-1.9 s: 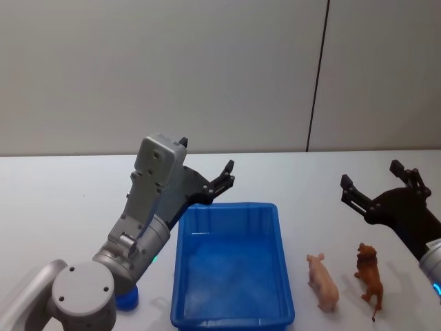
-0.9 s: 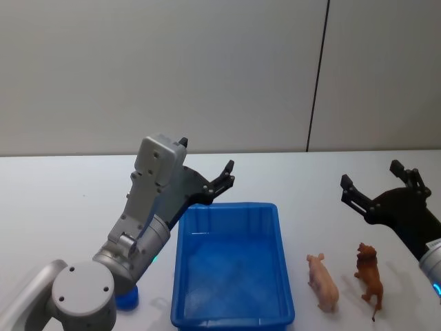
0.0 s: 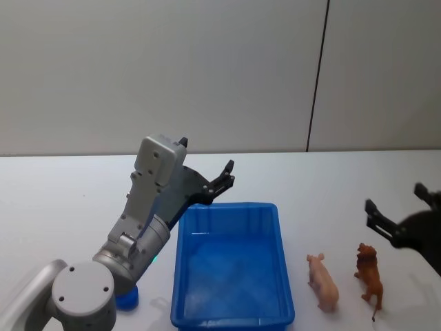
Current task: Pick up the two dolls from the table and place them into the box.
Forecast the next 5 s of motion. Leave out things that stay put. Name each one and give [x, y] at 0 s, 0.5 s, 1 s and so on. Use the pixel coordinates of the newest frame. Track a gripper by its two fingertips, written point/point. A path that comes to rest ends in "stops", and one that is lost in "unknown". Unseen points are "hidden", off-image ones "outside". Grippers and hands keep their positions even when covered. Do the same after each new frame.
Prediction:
brown toy lion: [369, 274] [369, 274] [369, 274] [369, 274] [370, 273] [372, 264] [377, 244] [370, 211] [339, 200] [290, 210] [235, 248]
right gripper: [369, 201]/[418, 185] [395, 255]/[440, 237] [381, 288]/[425, 269] [365, 289]/[403, 273] [353, 288]/[385, 276] [360, 279]/[389, 273] [368, 258]/[394, 258] [359, 224]/[387, 225] [328, 213]/[355, 211] [280, 225]/[307, 218] [226, 257]/[250, 241]

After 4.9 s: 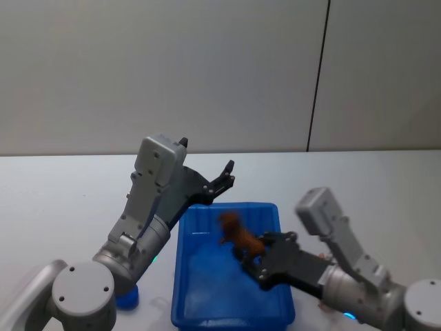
brown toy lion: [240, 235] [213, 301] [211, 296] stops
pink toy pig: [323, 283] hidden [323, 283] [323, 283] [323, 283] [323, 283] [323, 283] [323, 283] [323, 283] [323, 282] [326, 270]
right gripper: [235, 250]/[259, 239] [190, 285]/[213, 250] [211, 271]/[238, 234] [264, 256]/[296, 221] [326, 267]/[362, 235] [338, 281]/[376, 252] [324, 286]/[361, 258] [309, 291]/[346, 265] [302, 292]/[337, 269] [300, 291]/[332, 271] [306, 279]/[336, 265]

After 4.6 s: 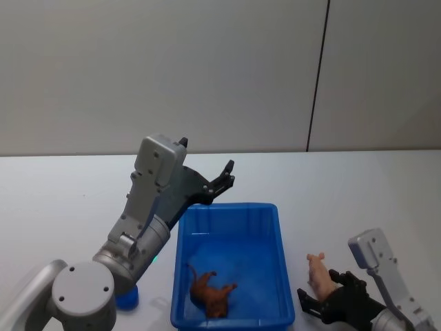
pink toy pig: [323, 282] [327, 267] [331, 251] [318, 234] [293, 216] [259, 210] [247, 256] [239, 283] stops
left gripper: [185, 139]/[232, 162] [185, 139]/[232, 162] [185, 139]/[232, 162] [185, 139]/[232, 162] [185, 139]/[232, 162] [185, 139]/[232, 162] [185, 139]/[232, 162] [185, 139]/[232, 162] [184, 140]/[231, 163] [174, 151]/[220, 173] [145, 190]/[193, 208]
right gripper: [299, 290]/[331, 272] [308, 276]/[338, 264] [317, 262]/[345, 256] [307, 247]/[334, 241] [283, 230]/[309, 222] [249, 227]/[274, 214] [225, 234]/[252, 213] [227, 228]/[255, 202] [272, 201]/[305, 179] [328, 177]/[368, 159] [371, 163]/[415, 146]

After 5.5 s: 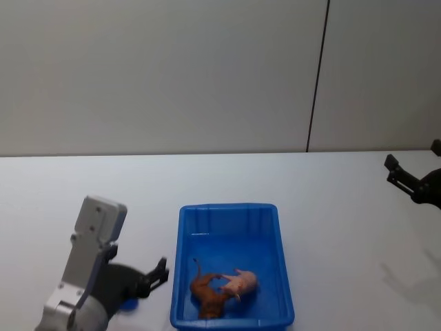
blue rubber duck: [124, 294] [124, 294] [124, 294] [124, 294] [124, 294] [123, 292] [122, 287] [122, 267] [134, 228] [158, 198] [193, 188]
left gripper: [114, 246]/[164, 259] [101, 288]/[149, 298] [101, 289]/[146, 299] [101, 289]/[145, 299] [103, 283]/[146, 293] [108, 278]/[145, 287] [113, 274]/[141, 280] [114, 254]/[139, 259] [126, 213]/[148, 218] [154, 184]/[171, 190] [192, 175]/[205, 182]

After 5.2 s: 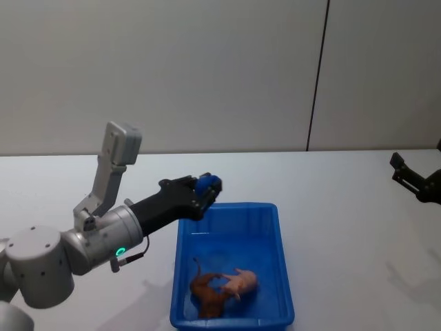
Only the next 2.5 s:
pink toy pig: [239, 283] [243, 291] [246, 298] [249, 303] stops
blue rubber duck: [207, 188] [216, 206] [226, 225] [234, 240] stops
left gripper: [207, 175]/[220, 182] [218, 176]/[235, 190] [229, 178]/[250, 197] [233, 174]/[258, 199] [208, 150]/[240, 174] [179, 126]/[218, 148]
right gripper: [396, 154]/[440, 140] [396, 154]/[440, 140] [396, 154]/[440, 140] [396, 154]/[440, 140] [396, 154]/[440, 140] [356, 172]/[406, 158]

